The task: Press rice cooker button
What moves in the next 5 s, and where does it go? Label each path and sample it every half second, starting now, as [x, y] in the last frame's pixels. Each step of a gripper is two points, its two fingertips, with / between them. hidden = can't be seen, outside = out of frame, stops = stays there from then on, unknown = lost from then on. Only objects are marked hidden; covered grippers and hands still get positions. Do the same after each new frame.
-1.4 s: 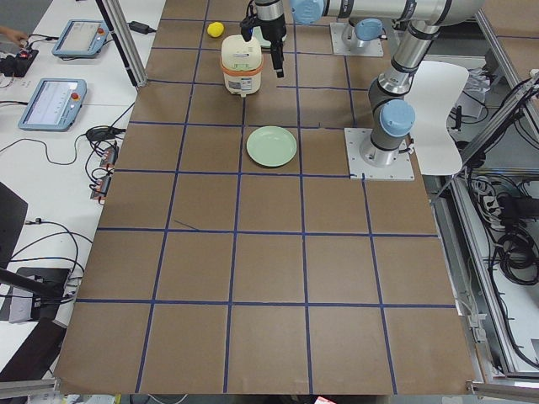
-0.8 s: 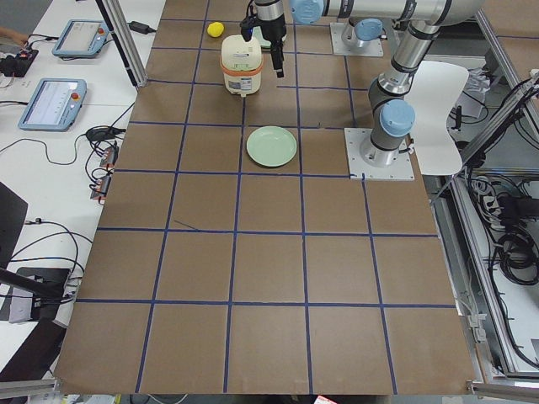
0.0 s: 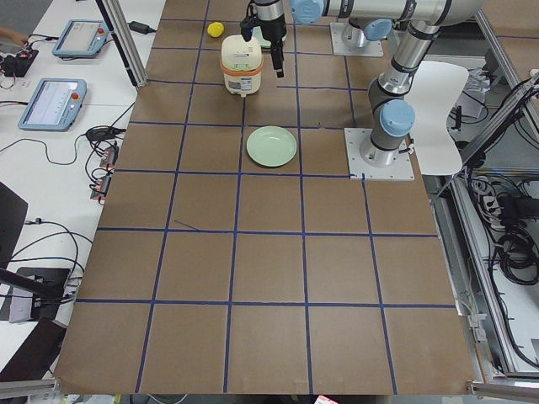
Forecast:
left gripper: outside outside [248, 17]/[250, 17] [242, 21]/[245, 21] [237, 27]/[240, 27] [236, 31]/[239, 31] [236, 34]/[238, 34] stops

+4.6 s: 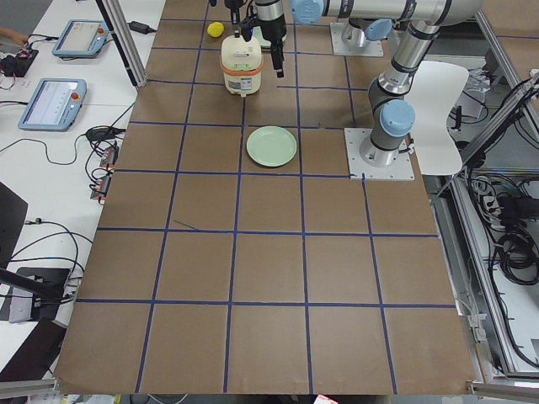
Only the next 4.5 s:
left gripper: [236, 37]/[238, 37] [236, 38]/[238, 38] [235, 33]/[238, 33] [233, 25]/[236, 25] [232, 19]/[235, 19] outside outside outside outside outside

